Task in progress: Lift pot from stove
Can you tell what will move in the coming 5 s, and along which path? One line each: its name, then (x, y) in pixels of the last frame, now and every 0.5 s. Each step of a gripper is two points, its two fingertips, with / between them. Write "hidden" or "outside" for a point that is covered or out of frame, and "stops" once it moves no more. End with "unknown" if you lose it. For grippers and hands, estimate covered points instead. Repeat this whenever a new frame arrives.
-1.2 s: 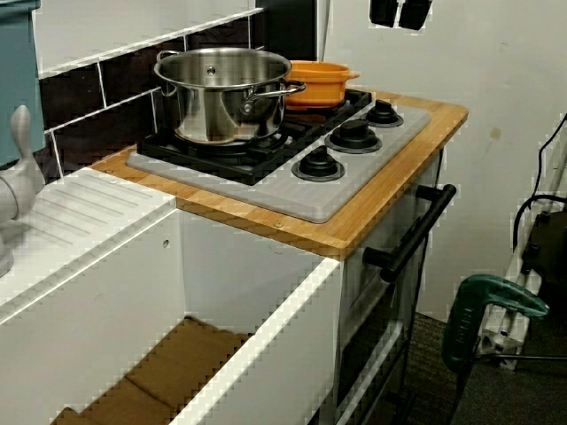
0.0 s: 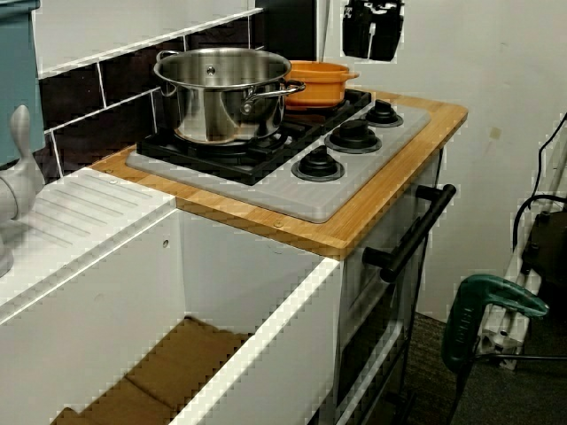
orange pot: (313, 84) (313, 84) (313, 84) (313, 84) (313, 84) (317, 83) (321, 82) (334, 76) hidden hidden hidden
black robot gripper: (355, 56)/(382, 59) (341, 60)/(363, 59) (326, 64)/(344, 58) (315, 69)/(329, 61) (305, 75)/(317, 66) (307, 84)/(316, 77) (309, 94)/(315, 88) (323, 89)/(327, 85) outside outside outside

